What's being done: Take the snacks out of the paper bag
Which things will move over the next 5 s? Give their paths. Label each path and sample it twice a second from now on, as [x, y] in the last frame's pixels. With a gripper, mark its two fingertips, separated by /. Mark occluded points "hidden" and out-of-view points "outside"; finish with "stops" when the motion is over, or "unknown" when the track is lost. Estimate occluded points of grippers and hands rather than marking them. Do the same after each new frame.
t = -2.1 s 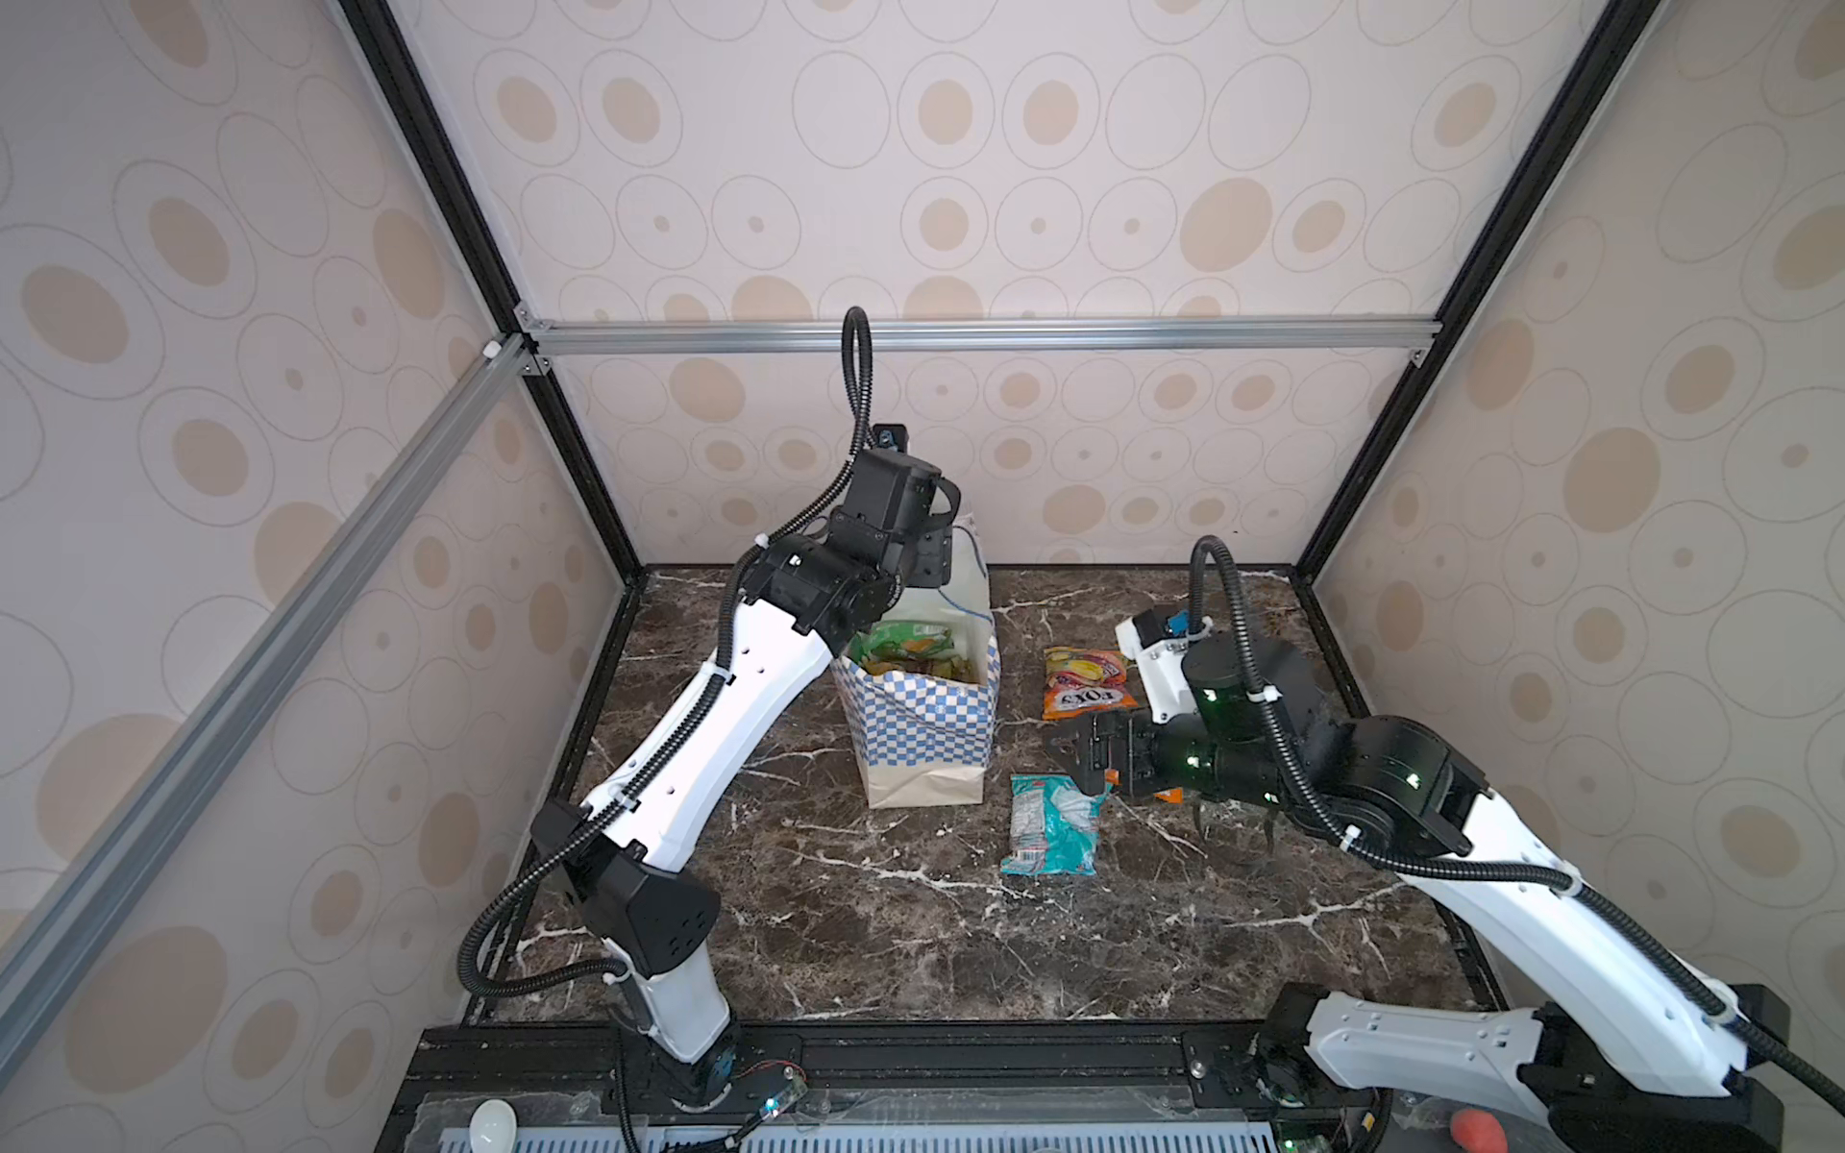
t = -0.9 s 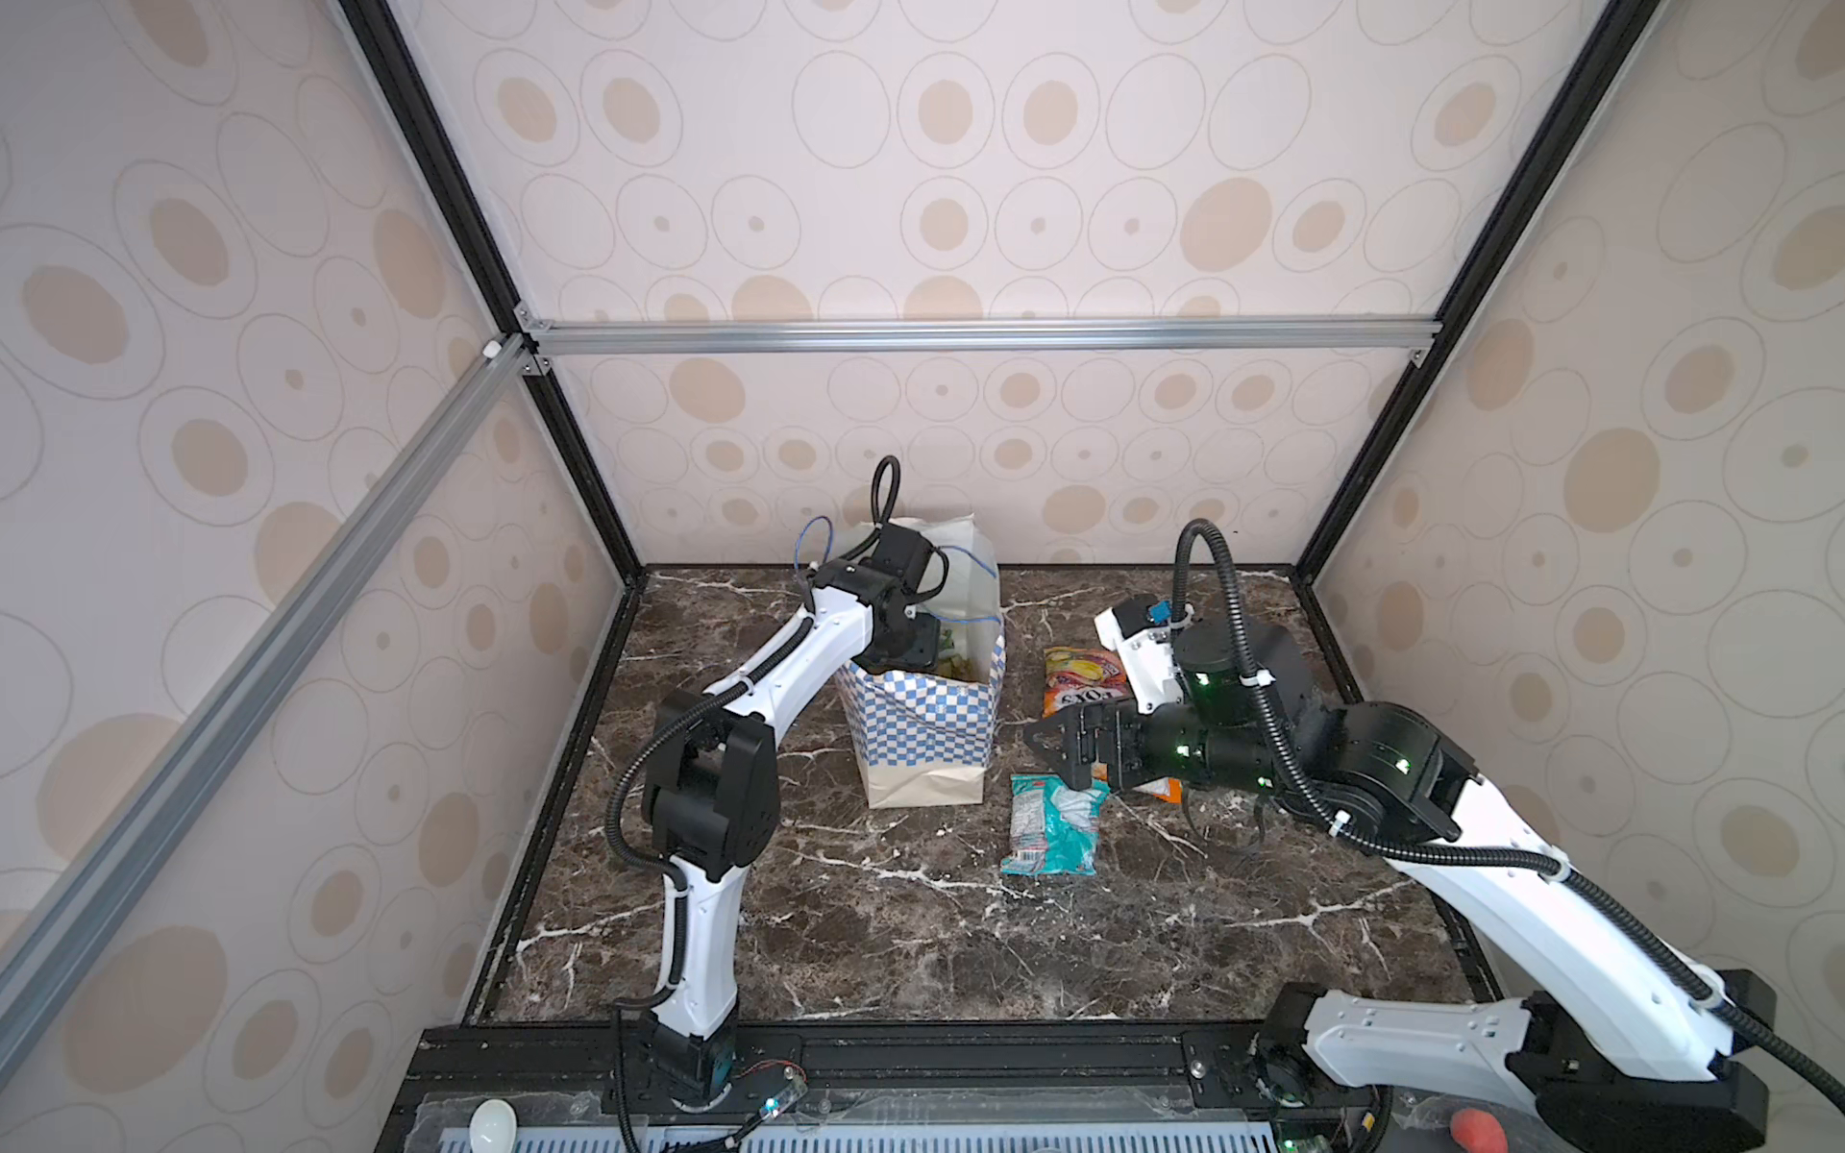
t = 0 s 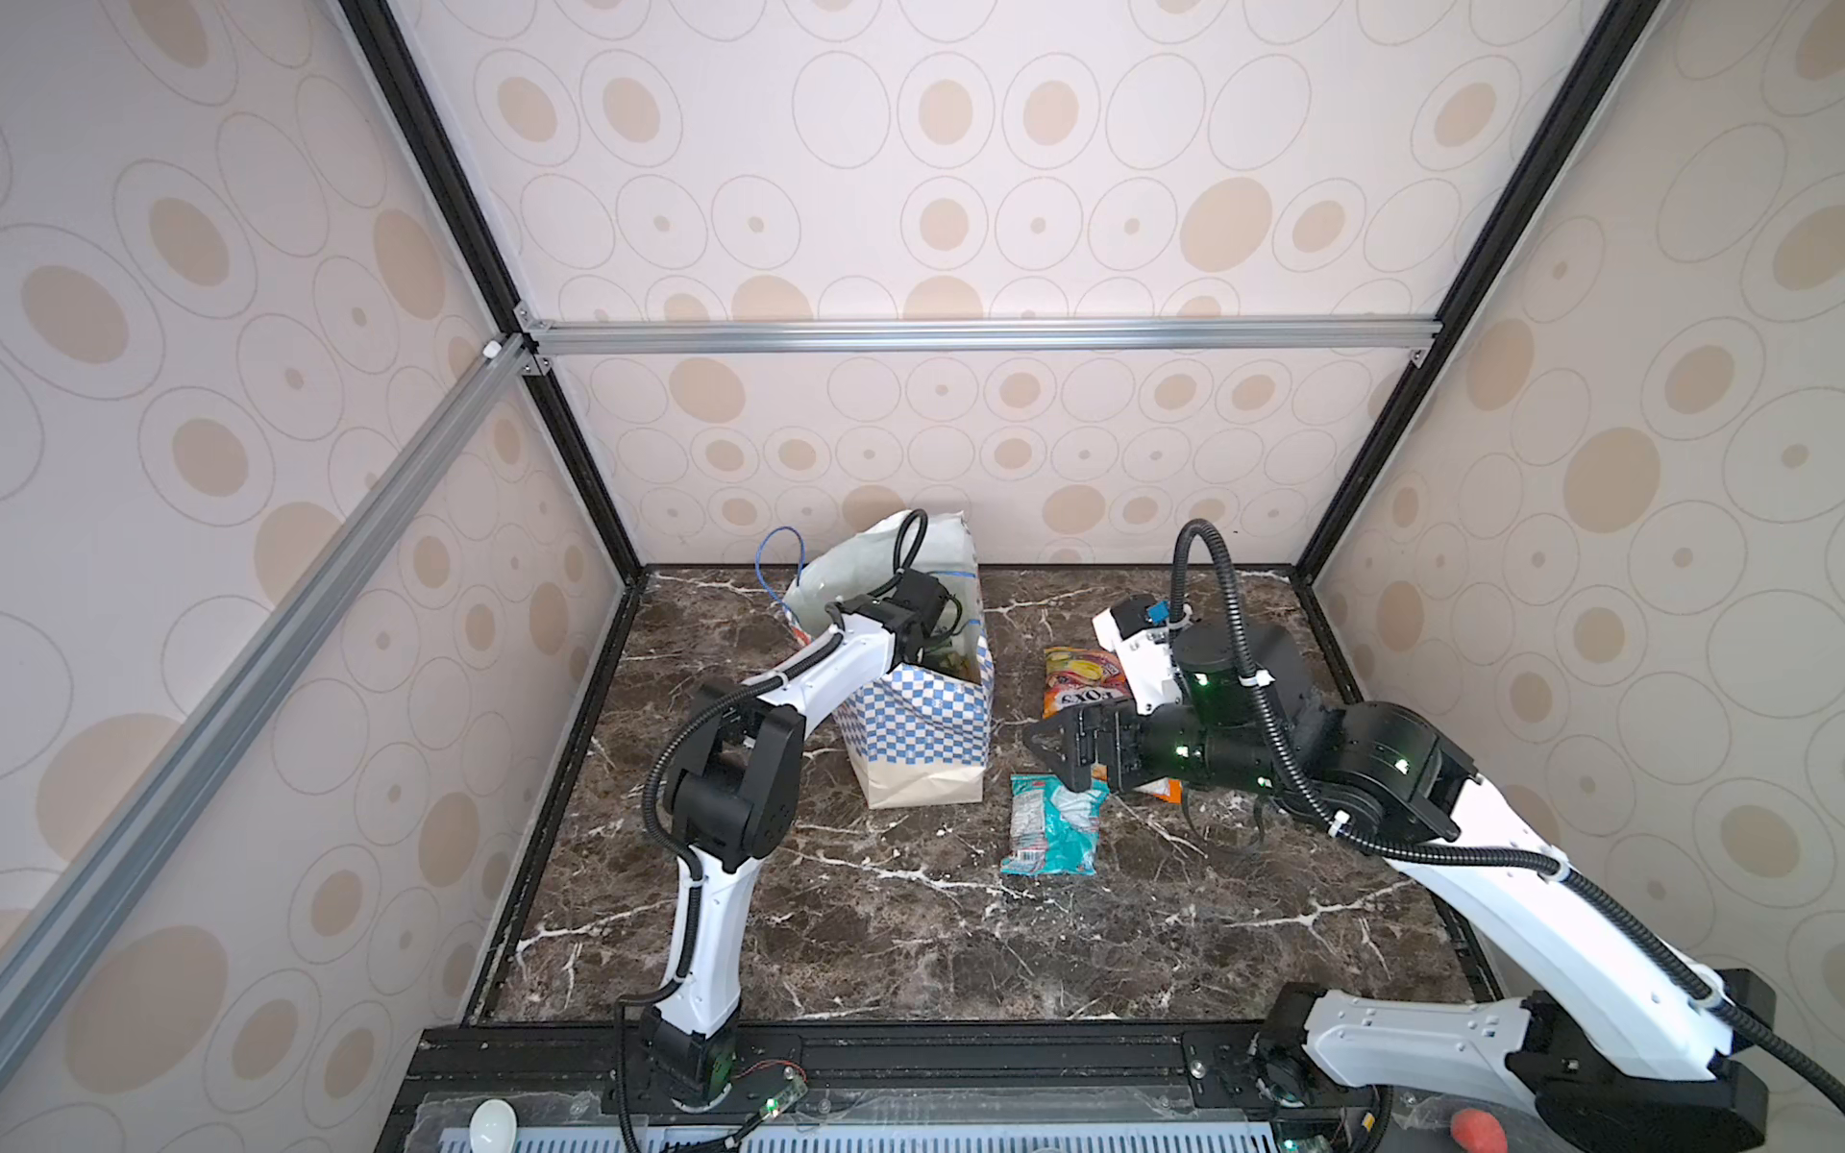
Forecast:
yellow snack packet: [922, 677] [922, 677] [925, 673] [923, 655] [922, 637] [914, 600] [892, 568] [822, 572] [778, 617] [770, 683] [750, 726]
orange snack packet: hidden hidden hidden [940, 631] [943, 611] [931, 565] [924, 510] [878, 521] [798, 684] [732, 879] [726, 891]
left gripper: [920, 677]/[954, 675] [911, 677]/[937, 677] [913, 665]/[930, 665] [916, 642]/[931, 642] [922, 617]/[937, 617] [914, 579]/[928, 579] [895, 541]/[909, 541] [820, 532]/[833, 540] [768, 573]/[778, 588] [754, 648]/[763, 662] [738, 696]/[748, 707]

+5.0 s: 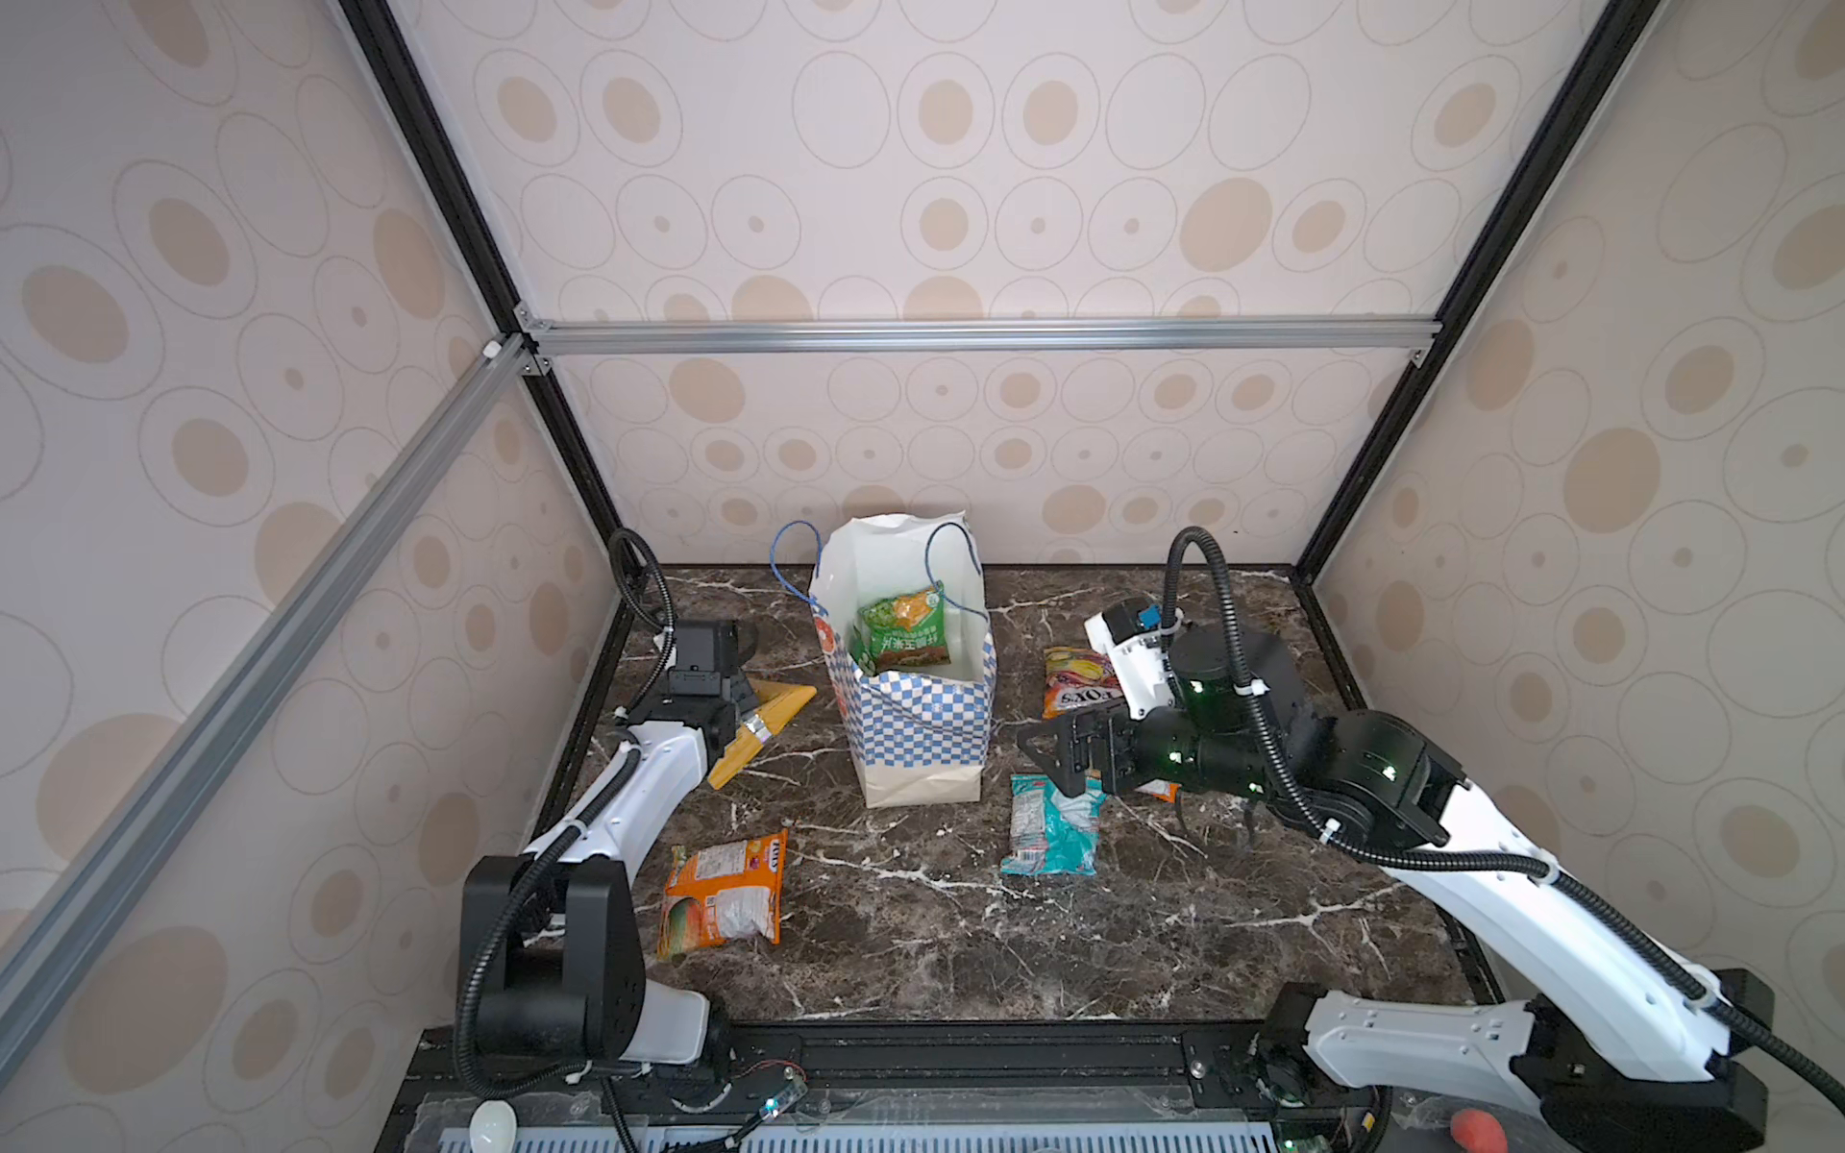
yellow snack packet: [749, 724] [764, 757] stops
left gripper: [738, 695]/[747, 706] [731, 721]/[763, 718] [718, 699]/[762, 693] [690, 567]/[729, 559] [769, 500]/[808, 491] [892, 562]/[927, 560] [898, 607]/[934, 605] [904, 651]/[941, 651] [907, 665]/[943, 665] stops

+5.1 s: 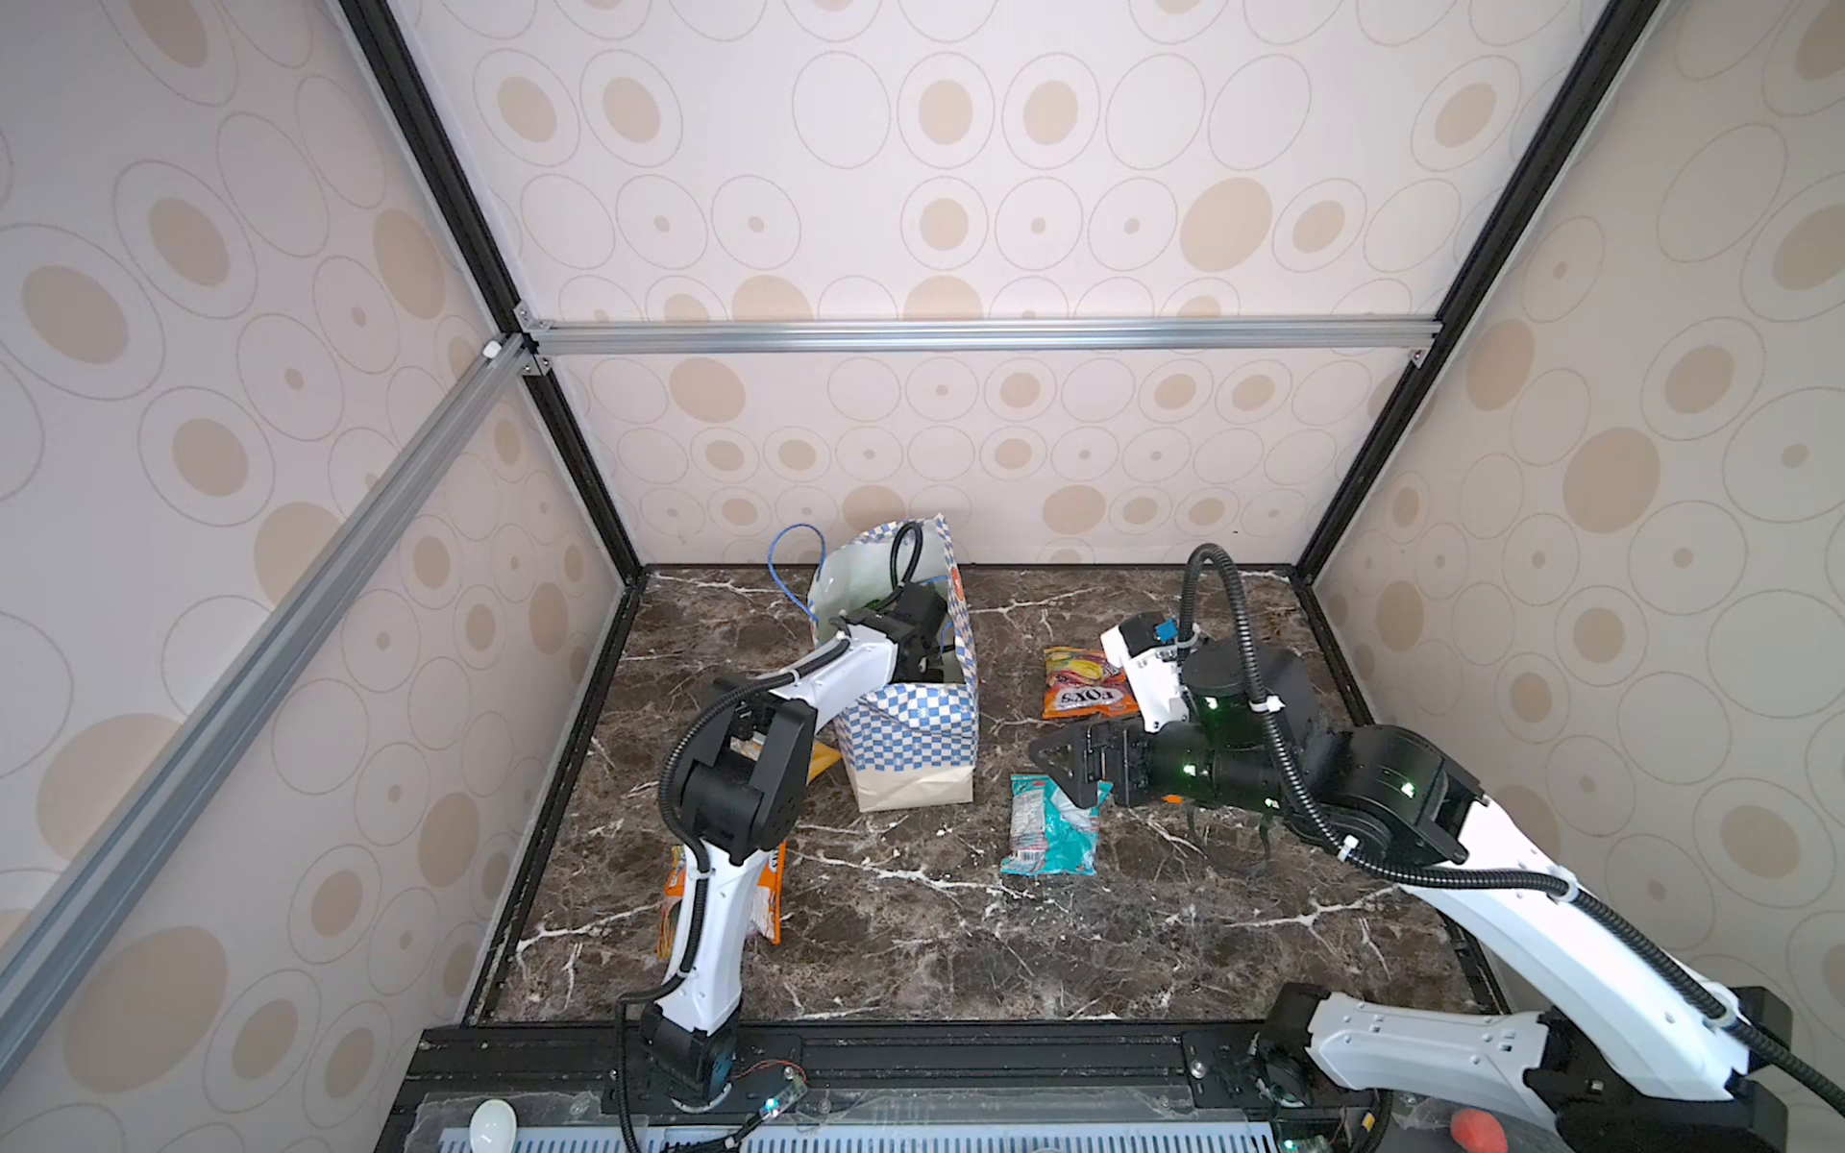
small green snack packet: [885, 626] [895, 630] [896, 631] [899, 626] [848, 628] [860, 625] [871, 623] hidden hidden hidden hidden
left gripper: [914, 680]/[943, 677] [906, 664]/[936, 663] [894, 628]/[928, 628] [905, 677]/[940, 672] [902, 695]/[934, 683] [910, 690]/[940, 680] [914, 683]/[943, 675] [902, 667]/[930, 664] [895, 666]/[924, 666] stops

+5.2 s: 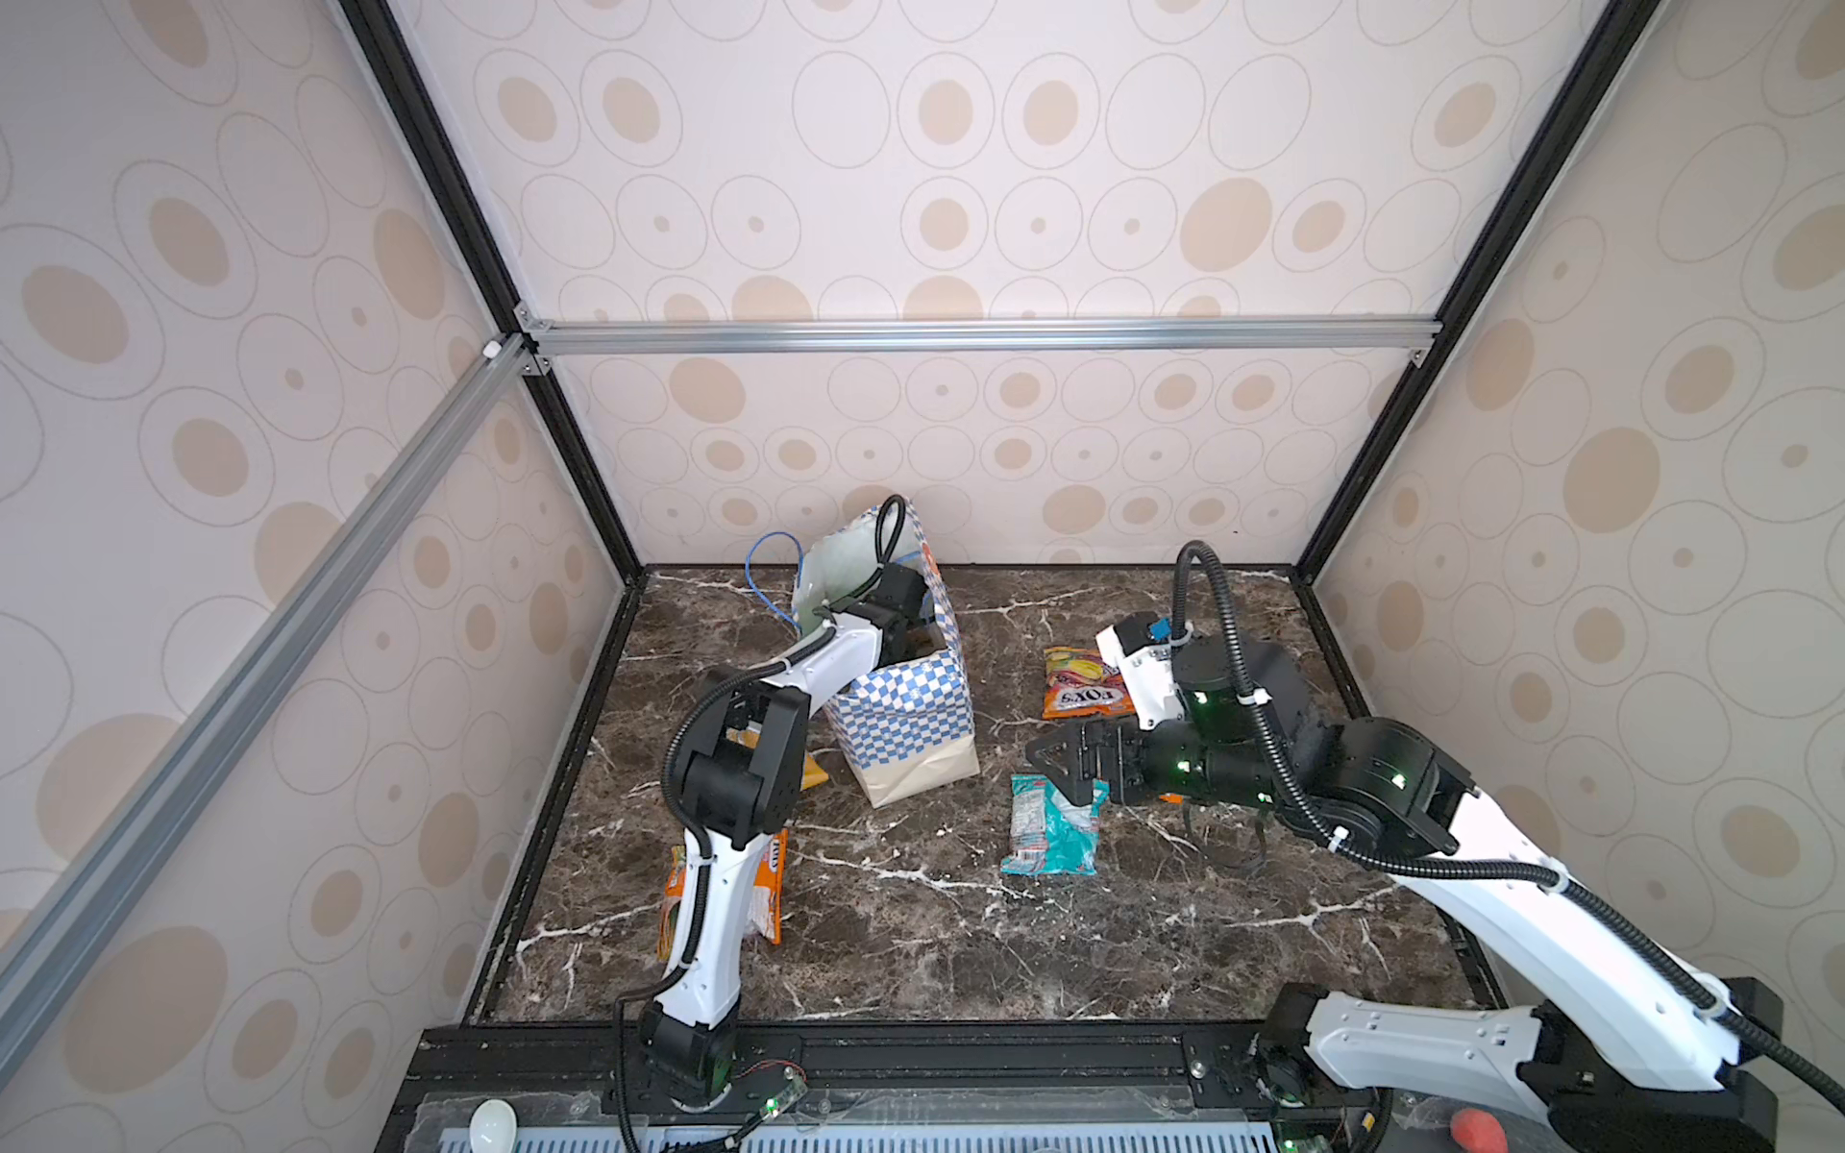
green and white snack packet: hidden hidden [866, 628] [850, 605] [855, 610] [872, 672] [907, 826] [917, 861] stops
left gripper: [894, 669]/[908, 669] [891, 639]/[905, 639] [887, 600]/[901, 600] [879, 568]/[894, 568] [888, 546]/[897, 556] [904, 594]/[910, 611] [942, 771]/[947, 786] [961, 816]/[970, 837] [961, 773]/[984, 806] [940, 641]/[971, 660] [886, 559]/[923, 563]
right gripper: [1023, 744]/[1032, 767] [1023, 744]/[1032, 767] [1022, 744]/[1031, 767] [1020, 744]/[1029, 767] [1029, 722]/[1037, 745] [1038, 706]/[1047, 729] [1049, 710]/[1057, 733] stops

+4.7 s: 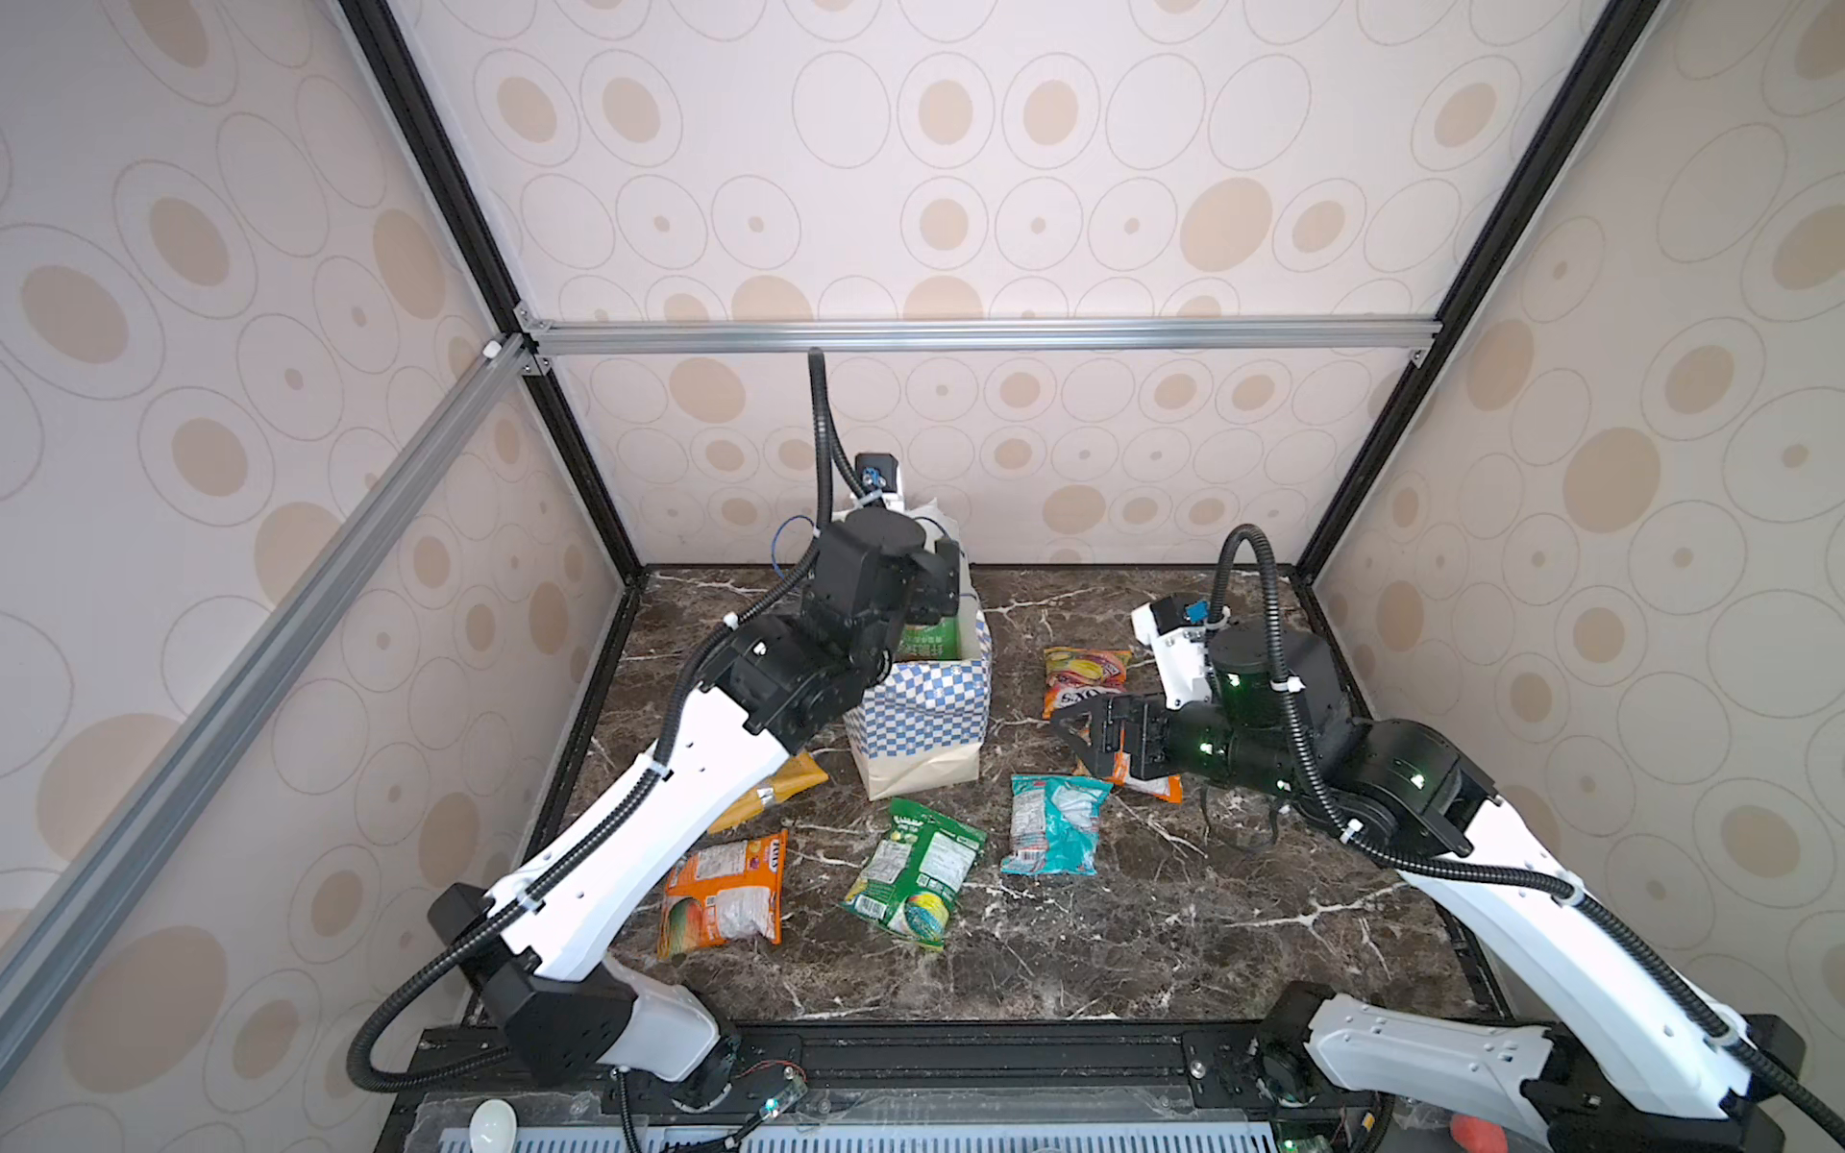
left gripper: [922, 576]/[957, 585] [862, 548]/[899, 548] [878, 597]/[914, 597] [887, 580]/[919, 580] [891, 567]/[923, 567] [880, 606]/[915, 606] [886, 634]/[921, 633] [893, 645]/[927, 643] [898, 651]/[930, 649] stops

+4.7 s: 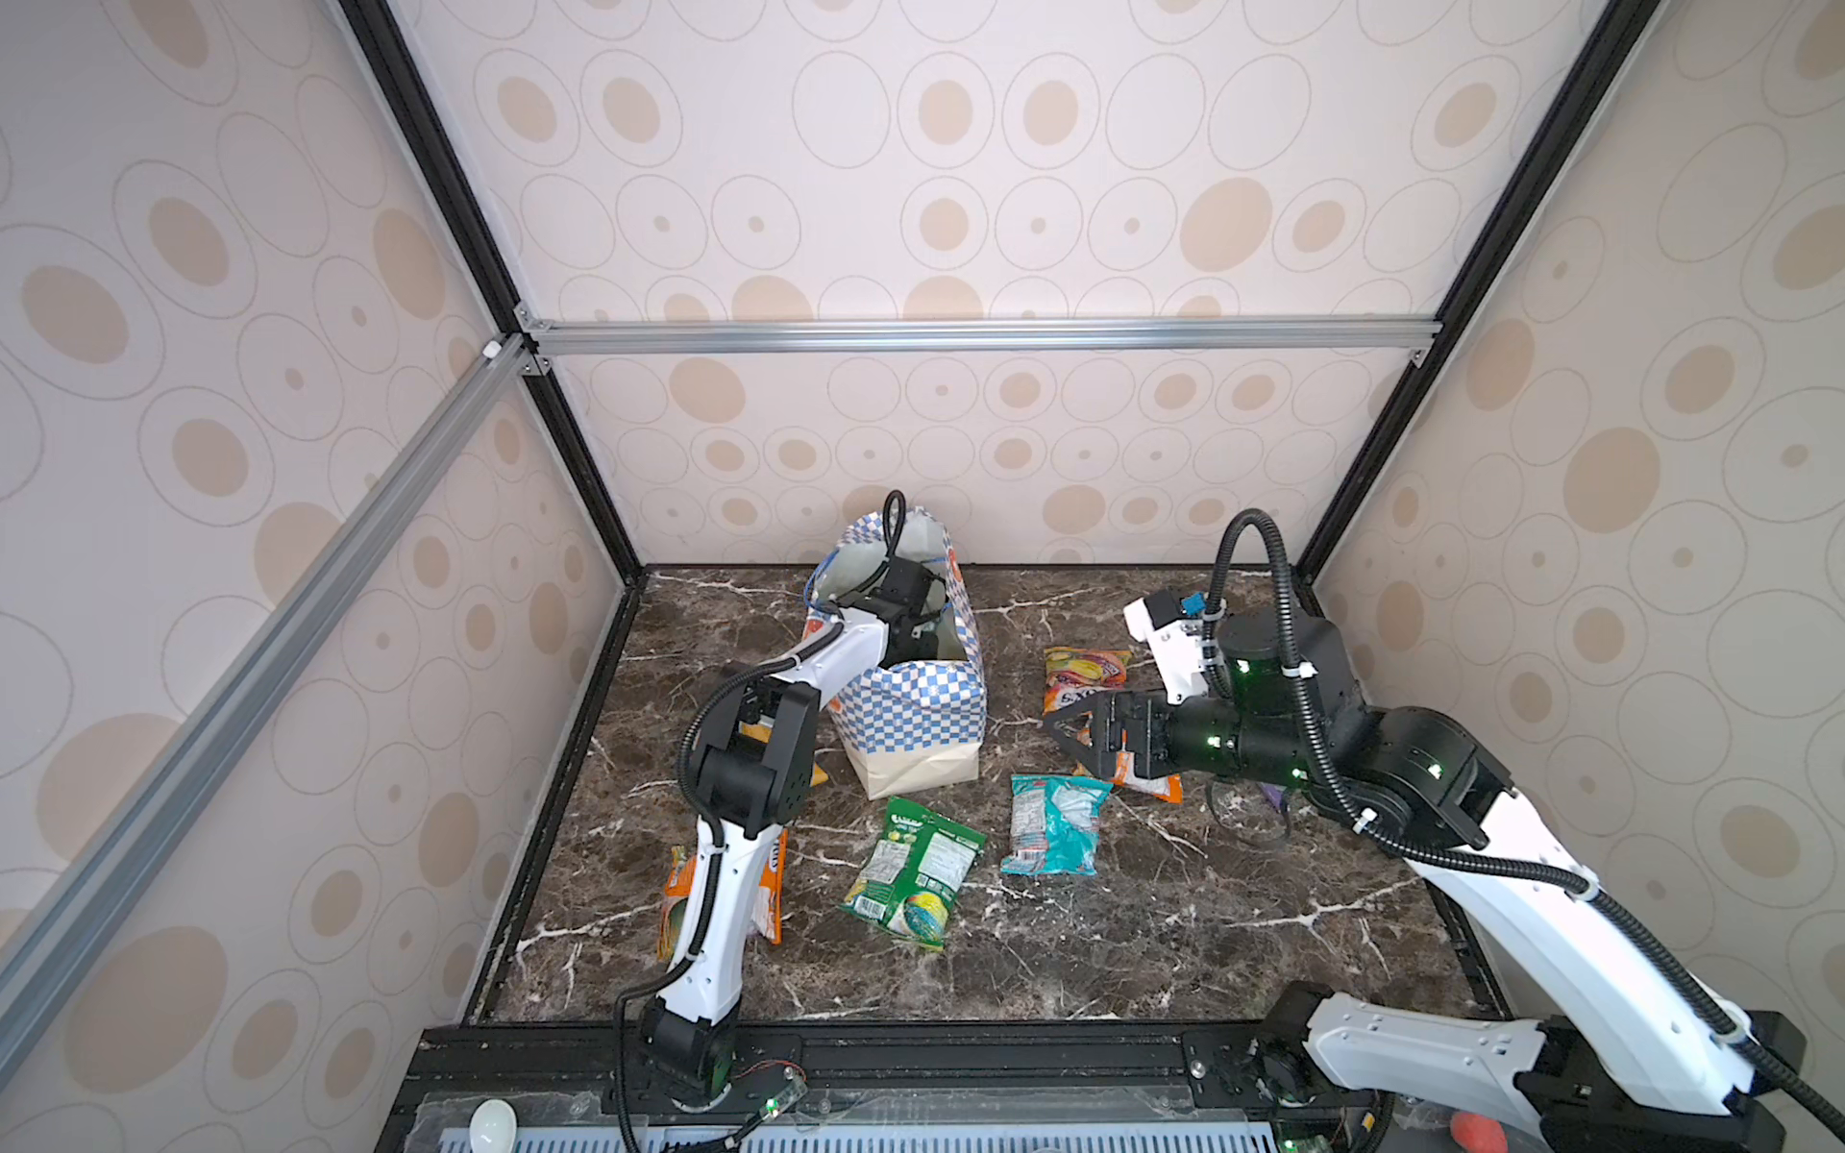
small green snack packet: [911, 631] [911, 620] [913, 572] [907, 527] [893, 495] [887, 457] [1015, 547] hidden hidden hidden [1087, 721]
left gripper: [902, 649]/[928, 649] [911, 639]/[928, 639] [912, 601]/[926, 601] [909, 561]/[924, 561] [894, 529]/[909, 529] [894, 491]/[908, 492] [1007, 575]/[1018, 583] [1066, 691]/[1079, 698] [1071, 738]/[1086, 740] stops
right gripper: [1044, 709]/[1052, 732] [1046, 709]/[1055, 732] [1046, 709]/[1055, 732] [1046, 709]/[1055, 732] [1046, 709]/[1055, 732] [1046, 709]/[1055, 732] [1065, 722]/[1074, 745] [1101, 765]/[1109, 787] [1107, 774]/[1116, 794] [1097, 749]/[1105, 770] [1086, 724]/[1095, 746]

